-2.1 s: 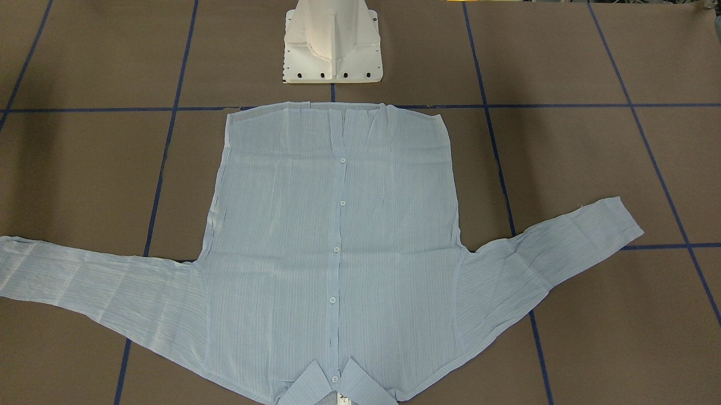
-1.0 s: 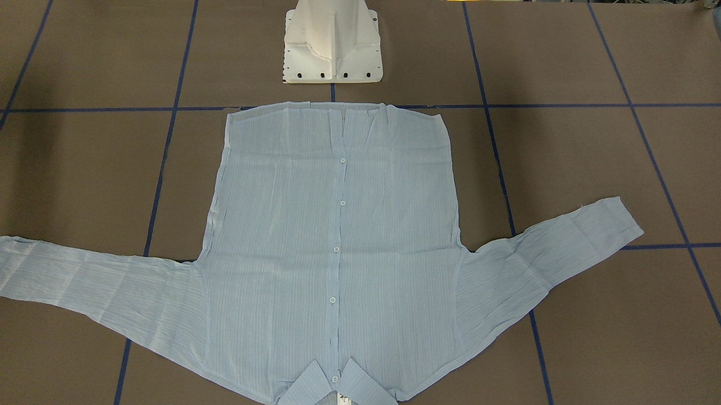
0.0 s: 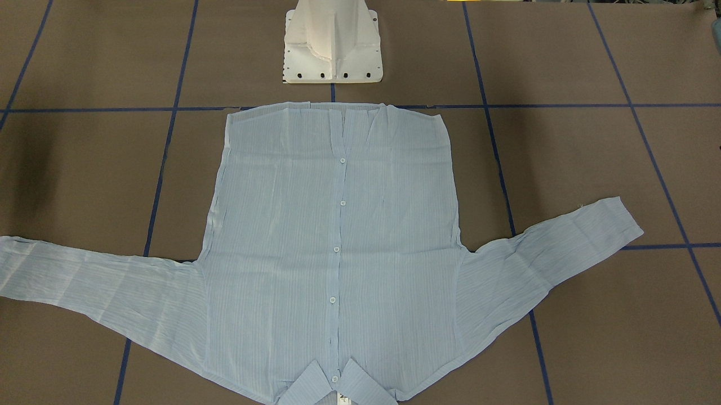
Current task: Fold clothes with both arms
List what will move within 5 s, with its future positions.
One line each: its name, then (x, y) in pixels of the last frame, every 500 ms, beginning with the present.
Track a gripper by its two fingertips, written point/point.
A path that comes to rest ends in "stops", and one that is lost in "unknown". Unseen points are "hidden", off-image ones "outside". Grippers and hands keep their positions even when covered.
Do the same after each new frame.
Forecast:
light blue button-up shirt: (327, 263) (327, 263) (327, 263) (327, 263) (327, 263) (327, 263) (327, 263) (328, 263) (336, 263) (345, 262) (349, 261)
robot's right gripper: outside outside outside outside outside outside outside (19, 271)/(18, 271) (173, 255)/(172, 255) (311, 274)/(311, 274) (370, 279)/(370, 279)

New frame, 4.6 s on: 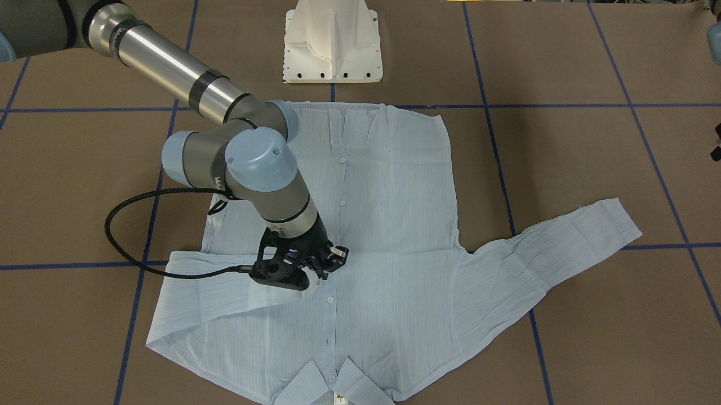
robot's left gripper: outside/(714, 159) outside/(712, 159) outside/(711, 158) outside/(708, 159) outside/(700, 176) (692, 202)/(655, 197) (635, 200)/(605, 199) (627, 199)/(601, 199) (614, 200)/(607, 201) (604, 199)/(604, 199) (545, 229)/(544, 229)
robot's right gripper: (321, 275)/(321, 275) (375, 279)/(374, 279) (390, 275)/(389, 275) (410, 275)/(386, 269) (431, 269)/(386, 259) (370, 260)/(328, 249) (285, 244)/(247, 236) (274, 242)/(235, 234) (273, 241)/(234, 234) (268, 238)/(230, 231) (224, 243)/(184, 235)

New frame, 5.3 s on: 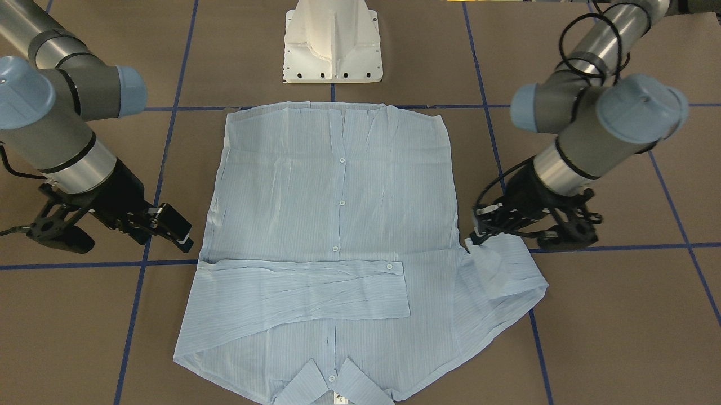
robot's left gripper: (474, 242)/(474, 242) (331, 245)/(331, 245) (276, 226)/(275, 226) (277, 216)/(251, 214) (341, 179)/(300, 172) (412, 179)/(373, 168) (422, 179)/(384, 169) (422, 179)/(384, 169) (422, 179)/(384, 169) (422, 179)/(384, 170) (432, 174)/(396, 167)
robot's right gripper: (190, 248)/(150, 242) (155, 252)/(114, 246) (141, 250)/(100, 244) (146, 246)/(105, 240) (213, 202)/(178, 195) (248, 138)/(217, 131) (252, 120)/(223, 110) (247, 121)/(222, 111) (244, 121)/(222, 113) (239, 120)/(230, 116) (235, 117)/(235, 117)

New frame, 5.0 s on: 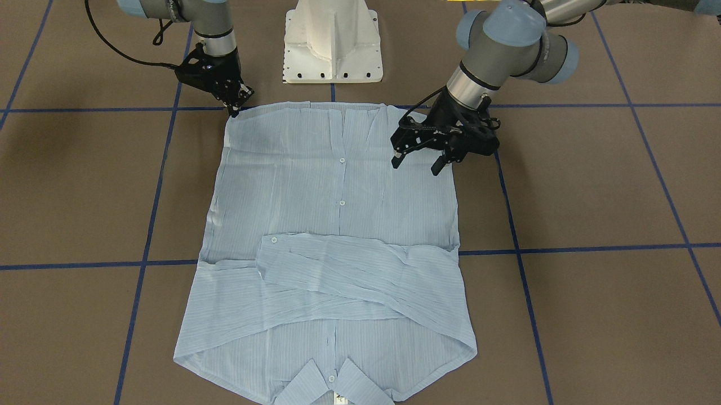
light blue button-up shirt: (331, 258) (331, 258) (331, 258) (331, 258) (330, 256) (328, 252) (326, 247) (325, 239) (325, 248) (326, 270) (327, 281)
robot's left gripper: (431, 174)/(395, 167) (460, 144)/(429, 145) (452, 121)/(425, 125) (441, 121)/(430, 123) (436, 120)/(436, 120) (428, 105)/(428, 105) (420, 84)/(420, 84) (416, 73)/(416, 73) (424, 135)/(424, 135) (454, 195)/(454, 195) (466, 247)/(466, 248)
robot's right gripper: (235, 117)/(235, 117) (235, 114)/(234, 114) (236, 114)/(236, 114) (237, 114)/(237, 114) (237, 114)/(237, 113) (226, 107)/(226, 107) (215, 93)/(215, 92) (208, 83)/(208, 83) (210, 115)/(210, 115) (196, 167)/(195, 167) (182, 226)/(182, 226)

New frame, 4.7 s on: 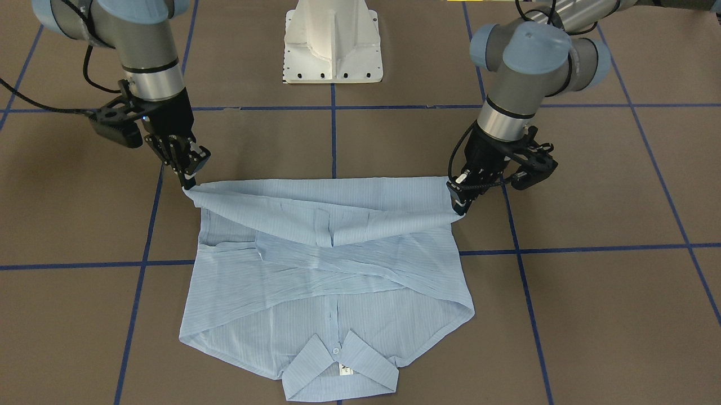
robot's left gripper: (460, 215)/(459, 216) (470, 267)/(470, 268) (473, 297)/(472, 297) (475, 304)/(475, 304) (475, 307)/(474, 307) (476, 308)/(476, 308) (474, 311)/(474, 311) (479, 311)/(474, 315) (491, 310)/(485, 314) (497, 306)/(491, 310) (499, 306)/(493, 310)
robot's right gripper: (190, 190)/(189, 190) (181, 247)/(181, 247) (187, 288)/(187, 288) (192, 303)/(191, 303) (188, 305)/(188, 305) (184, 312)/(184, 311) (184, 316)/(183, 315) (195, 319)/(175, 307) (203, 277)/(178, 265) (210, 231)/(185, 221) (219, 218)/(195, 208)

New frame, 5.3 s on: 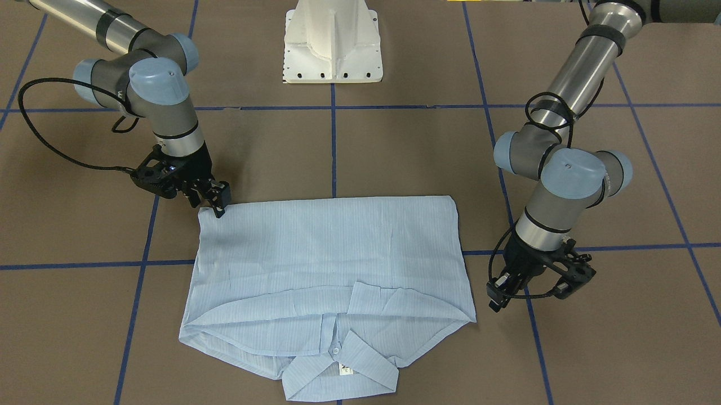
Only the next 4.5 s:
light blue button-up shirt: (328, 289) (316, 277) (305, 265) (293, 248) (280, 209) (268, 169) stops
robot's left gripper: (500, 306)/(494, 310) (500, 306)/(494, 310) (499, 305)/(492, 309) (488, 294)/(482, 297) (473, 236)/(467, 237) (442, 189)/(434, 192) (418, 165)/(399, 173) (401, 158)/(382, 167) (397, 161)/(381, 168) (397, 165)/(385, 171)
robot's right gripper: (221, 216)/(197, 207) (214, 214)/(209, 212) (210, 205)/(210, 205) (199, 138)/(199, 138) (230, 58)/(230, 58) (244, 42)/(225, 34) (225, 118)/(200, 100) (204, 166)/(180, 146) (202, 171)/(178, 151) (201, 173)/(177, 153)

